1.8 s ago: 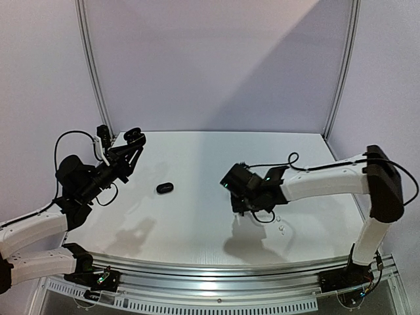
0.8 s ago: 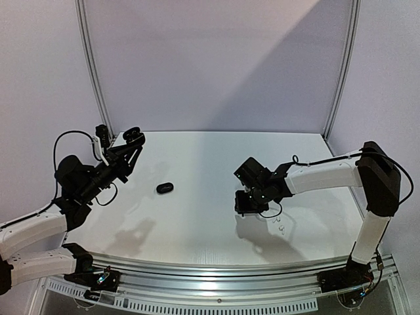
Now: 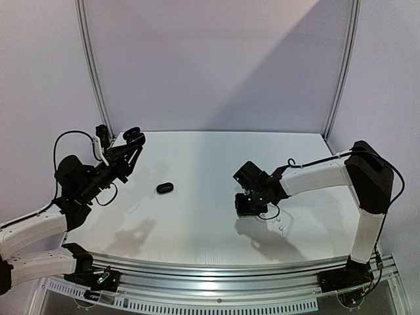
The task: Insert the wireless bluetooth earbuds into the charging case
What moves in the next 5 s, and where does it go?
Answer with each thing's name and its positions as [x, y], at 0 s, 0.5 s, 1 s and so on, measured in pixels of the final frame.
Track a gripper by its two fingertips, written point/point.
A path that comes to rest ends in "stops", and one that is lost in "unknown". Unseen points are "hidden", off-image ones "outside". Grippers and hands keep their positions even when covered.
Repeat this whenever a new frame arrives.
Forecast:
black earbud: [241, 213] hidden hidden hidden [272, 211] stops
robot's right gripper: [239, 211]/[243, 211] [250, 207]/[254, 206] [275, 208]/[279, 207] [271, 212]/[275, 210] [260, 214]/[267, 210] [256, 211]/[262, 208] [263, 203]/[271, 202] [264, 207]/[271, 205] [270, 205]/[280, 203] [271, 209]/[277, 208] [272, 209]/[275, 210]

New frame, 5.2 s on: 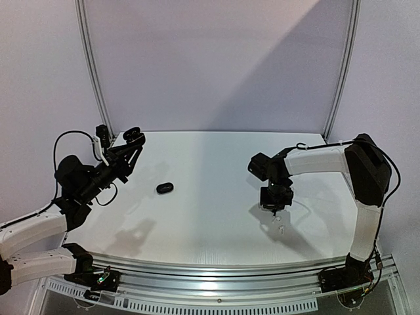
black earbud: [274, 212] [252, 168] [201, 102] [165, 82] [155, 103] [146, 116] [145, 117] [164, 95] [188, 75] [183, 66] [172, 63]
black charging case: [135, 137] [137, 139] [149, 136] [159, 140] [164, 143] [168, 141] [169, 136] [173, 126] [182, 110] [177, 107] [165, 108]
robot's left gripper: [137, 144]/[140, 146] [138, 145]/[141, 147] [151, 138]/[152, 141] [162, 147]/[158, 153] [170, 153]/[165, 159] [173, 149]/[168, 155] [173, 144]/[169, 151] [176, 135]/[174, 140] [187, 113]/[186, 117] [174, 112]/[173, 116] [170, 117]/[168, 121]
robot's right gripper: [272, 209]/[275, 210] [255, 180]/[258, 180] [200, 63]/[202, 62] [160, 77]/[160, 74] [151, 98]/[151, 94] [144, 116]/[144, 112] [141, 110]/[142, 106] [157, 90]/[158, 86] [192, 71]/[192, 68] [186, 62]/[188, 60] [173, 55]/[175, 53]

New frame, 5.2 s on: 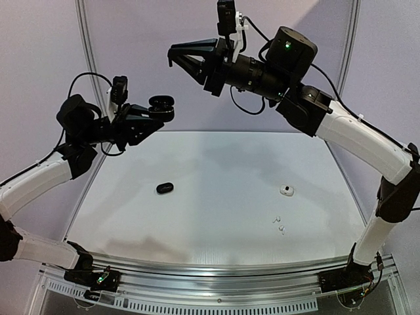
black earbud: [170, 62] [162, 71] [169, 67] [176, 64] [179, 72] [184, 84] [183, 83] [181, 87] [179, 91] [177, 96] hidden
black charging case: [161, 109] [164, 112] [173, 103] [183, 95] [192, 91] [194, 95] [196, 98] [193, 99] [191, 100] [189, 100] [187, 100]
robot's left gripper: [164, 116]/[162, 122] [166, 119]/[164, 124] [181, 104]/[179, 109] [181, 95]/[180, 99] [193, 98]/[190, 103] [196, 102]/[193, 106] [197, 106]/[194, 111] [194, 105]/[192, 110] [192, 105]/[190, 110] [191, 107]/[190, 112] [189, 106]/[187, 112]
robot's right gripper: [170, 53]/[171, 50] [161, 63]/[163, 61] [181, 55]/[182, 53] [181, 51]/[182, 49] [179, 68]/[179, 65] [183, 79]/[184, 76] [182, 78]/[183, 75] [180, 81]/[181, 78] [176, 86]/[177, 83] [176, 92]/[177, 89] [175, 91]/[177, 88]

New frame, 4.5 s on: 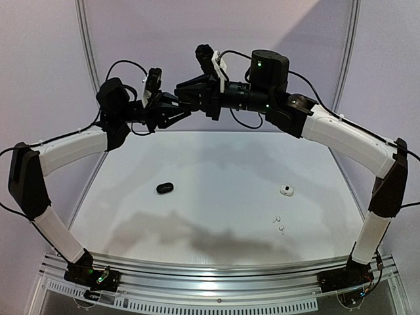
black charging case: [189, 100] [187, 100] [186, 99] [186, 99] [185, 98] [185, 98] [185, 98] [181, 99] [175, 102] [173, 108] [163, 134]
robot's left gripper: [192, 106]/[190, 111] [189, 106]/[187, 112] [189, 105]/[187, 111] [188, 105]/[187, 110] [187, 104]/[186, 110] [187, 104]/[186, 109] [186, 103]/[185, 109] [188, 109]/[188, 113] [173, 105]/[175, 111] [164, 93]/[166, 98] [157, 149]/[159, 151]
robot's right gripper: [175, 92]/[177, 89] [175, 91]/[177, 88] [173, 90]/[175, 87] [173, 90]/[175, 87] [174, 92]/[176, 88] [174, 93]/[177, 88] [172, 94]/[176, 87] [168, 93]/[173, 83] [186, 67]/[196, 58] [200, 75]/[214, 69] [264, 117]/[280, 119]

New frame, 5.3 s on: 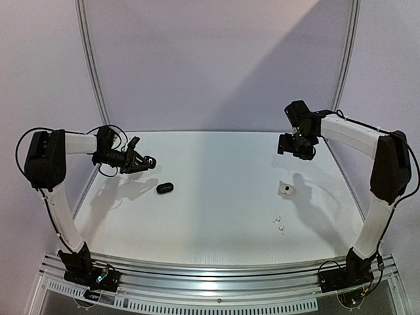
black charging case: [149, 162] [145, 173] stops
white charging case: [287, 190] [287, 190] [287, 190] [287, 190] hidden [240, 56] [215, 53] [197, 55] [191, 62] [186, 68] [181, 75]
robot's left gripper: [147, 167]/[149, 165] [143, 180]/[146, 175] [132, 180]/[145, 166] [124, 183]/[139, 169] [127, 165]/[142, 152] [145, 93]/[157, 100] [182, 66]/[194, 81] [182, 56]/[194, 71] [182, 56]/[191, 68] [182, 59]/[187, 64] [180, 74]/[181, 78]
robot's right gripper: [280, 152]/[300, 156] [275, 169]/[296, 174] [277, 178]/[297, 184] [279, 187]/[295, 191] [279, 182]/[292, 185] [247, 71]/[260, 75] [206, 49]/[218, 51] [188, 53]/[198, 54] [177, 60]/[186, 61] [177, 60]/[186, 61] [196, 63]/[205, 53]

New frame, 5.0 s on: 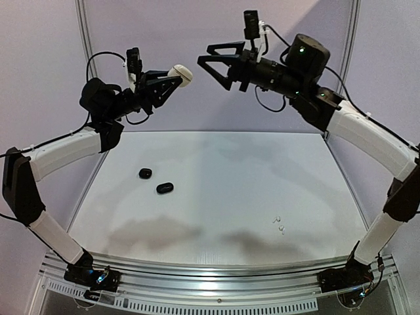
white charging case: [180, 75] [180, 81] [180, 83] [181, 87] [191, 91] [193, 105] [191, 110] [191, 121] stops
robot's left gripper: [180, 74]/[180, 79] [180, 81]/[178, 86] [181, 82]/[179, 88] [182, 82]/[180, 88] [186, 88]/[183, 110] [186, 106]/[184, 121] [187, 114]/[184, 125] [190, 118]/[187, 128] [191, 122]/[189, 130] stops
robot's right gripper: [199, 61]/[208, 50] [189, 87]/[194, 78] [185, 90]/[188, 84] [186, 89]/[187, 86] [195, 102]/[198, 99] [194, 112]/[196, 108] [195, 113]/[197, 108] [195, 125]/[197, 120] [195, 125]/[197, 120] [195, 125]/[199, 116] [196, 121]/[202, 111]

